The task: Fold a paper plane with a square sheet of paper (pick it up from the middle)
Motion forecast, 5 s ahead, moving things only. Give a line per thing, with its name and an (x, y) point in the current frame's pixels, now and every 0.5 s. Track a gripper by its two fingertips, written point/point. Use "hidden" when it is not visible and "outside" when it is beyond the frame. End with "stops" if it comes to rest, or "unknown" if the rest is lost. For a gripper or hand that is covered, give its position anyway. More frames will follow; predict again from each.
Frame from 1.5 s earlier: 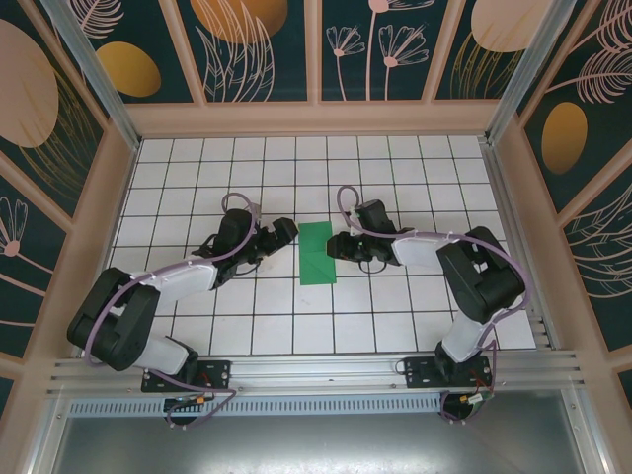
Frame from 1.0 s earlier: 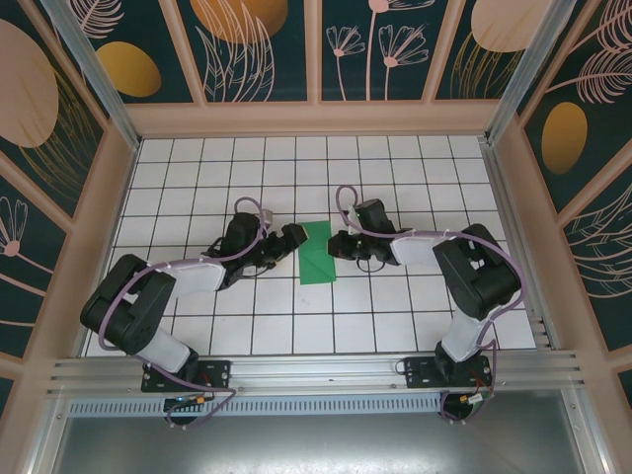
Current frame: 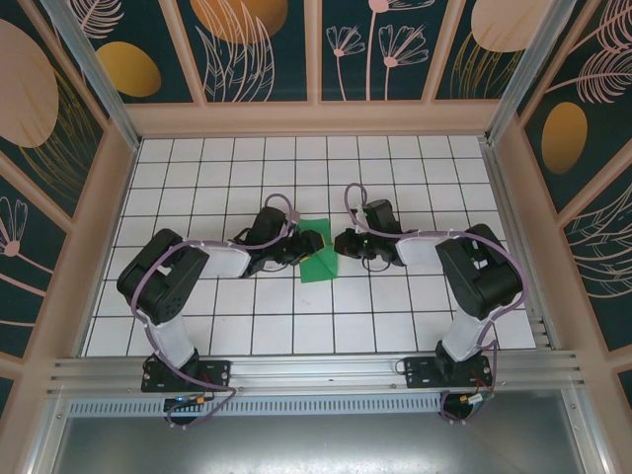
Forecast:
green paper sheet: (317, 250) (306, 233) (294, 216) (281, 222) (267, 227) (274, 234) (277, 239) (277, 242) (291, 248) (308, 255) (311, 257)
robot's left gripper: (314, 251)/(324, 245) (316, 251)/(319, 250) (293, 223)/(294, 223) (249, 219)/(250, 219) (265, 240)/(267, 241) (283, 228)/(311, 230) (246, 223)/(276, 210) (210, 243)/(237, 223) (211, 242)/(238, 221) (234, 239)/(257, 223) (282, 238)/(295, 231)
robot's right gripper: (334, 246)/(335, 246) (336, 222)/(350, 227) (355, 201)/(376, 210) (367, 199)/(393, 213) (372, 205)/(400, 221) (376, 203)/(403, 219) (318, 214)/(338, 220) (261, 232)/(273, 234) (264, 247)/(276, 245) (293, 263)/(308, 256) (326, 248)/(349, 255)

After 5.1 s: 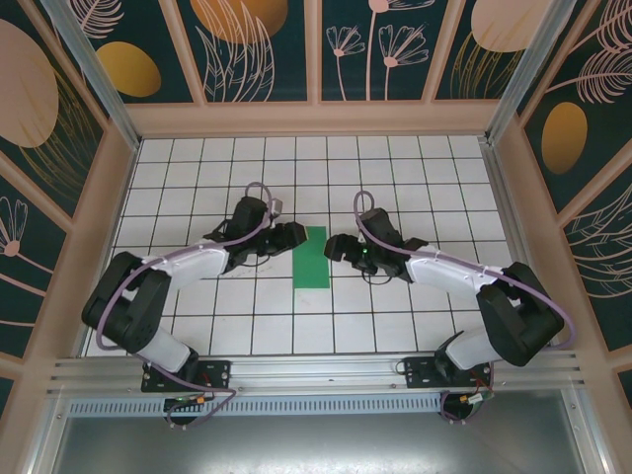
robot's left gripper: (294, 241)/(305, 235) (298, 251)/(303, 249) (295, 254)/(299, 252) (295, 254)/(299, 252) (295, 254)/(299, 252) (295, 254)/(299, 252) (295, 254)/(299, 252) (295, 254)/(298, 252) (295, 255)/(298, 253) (296, 242)/(298, 241) (294, 247)/(296, 246)
robot's right gripper: (328, 251)/(351, 259) (324, 255)/(345, 266) (320, 271)/(337, 280) (319, 272)/(332, 279) (319, 272)/(331, 279) (320, 275)/(331, 281) (319, 278)/(326, 283) (322, 275)/(323, 275) (311, 266)/(311, 266) (307, 263)/(307, 264) (304, 263)/(304, 263)

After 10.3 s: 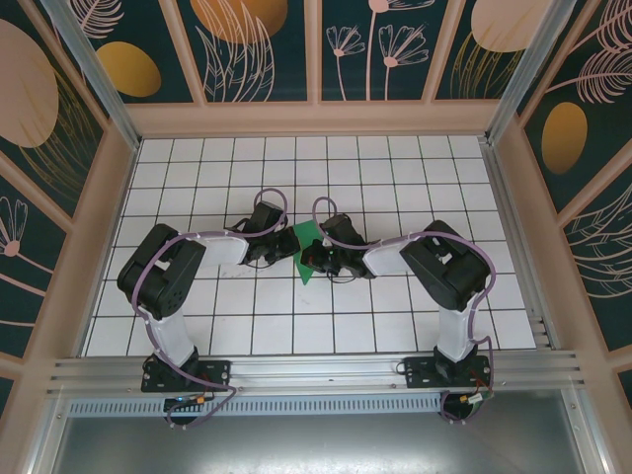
green paper sheet: (304, 249) (304, 249) (304, 249) (304, 249) (305, 248) (306, 247) (309, 246) (314, 246) stops
robot's left gripper: (297, 248)/(298, 248) (287, 245)/(292, 243) (279, 244)/(282, 242) (295, 251)/(296, 251) (296, 257)/(297, 257) (297, 257)/(298, 257) (298, 256)/(299, 256) stops
robot's right gripper: (302, 260)/(302, 260) (297, 258)/(302, 260) (300, 259)/(303, 260) (303, 259)/(303, 259) (303, 259)/(303, 259) (306, 257)/(306, 257) (316, 250)/(316, 250) (321, 255)/(321, 255) (318, 256)/(319, 256) (321, 259)/(321, 260) (318, 262)/(318, 262)

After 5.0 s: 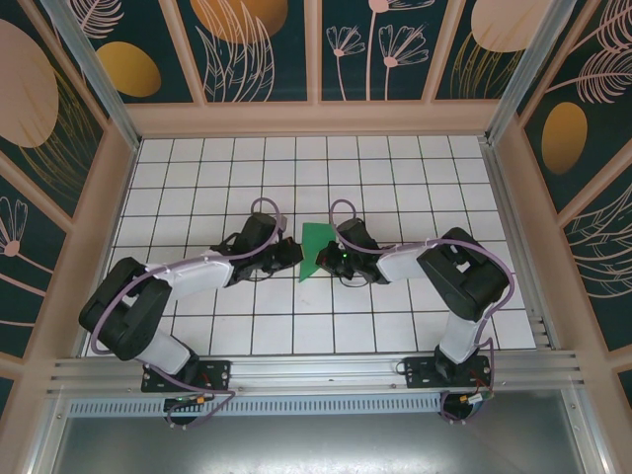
robot's left gripper: (301, 255)/(302, 255) (308, 269)/(309, 269) (306, 275)/(307, 274) (306, 272)/(307, 272) (304, 280)/(305, 279) (304, 271)/(304, 271) (304, 276)/(304, 276) stops
robot's right gripper: (318, 262)/(318, 262) (318, 262)/(318, 262) (318, 262)/(318, 262) (318, 262)/(318, 262) (318, 262)/(318, 262) (318, 262)/(318, 262) (318, 262)/(318, 262) (310, 264)/(310, 264) (315, 264)/(316, 264) (344, 239)/(345, 239) (318, 260)/(318, 260)

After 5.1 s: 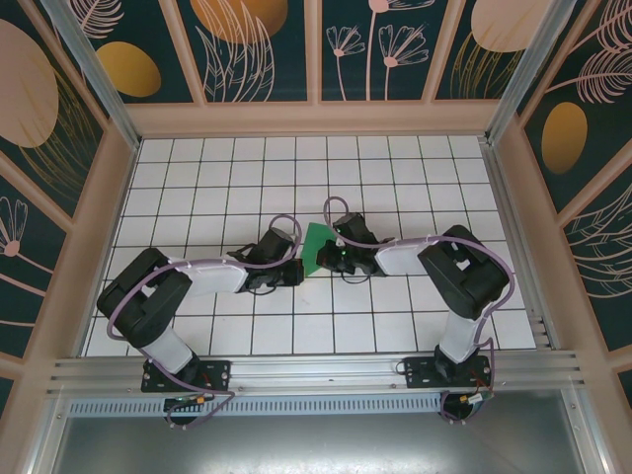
robot's left gripper: (300, 275)/(300, 275) (309, 262)/(310, 262) (309, 271)/(310, 271) (295, 277)/(295, 277) (302, 265)/(303, 265) (304, 271)/(304, 271) (304, 271)/(304, 271) (305, 272)/(306, 271) (312, 251)/(313, 251) (309, 257)/(309, 257) (308, 257)/(309, 256)
robot's right gripper: (319, 260)/(319, 260) (322, 259)/(322, 259) (322, 259)/(322, 259) (322, 259)/(323, 259) (323, 259)/(324, 259) (323, 259)/(323, 259) (318, 263)/(318, 263) (354, 247)/(354, 247) (344, 247)/(355, 255) (339, 250)/(349, 259) (335, 251)/(344, 259)

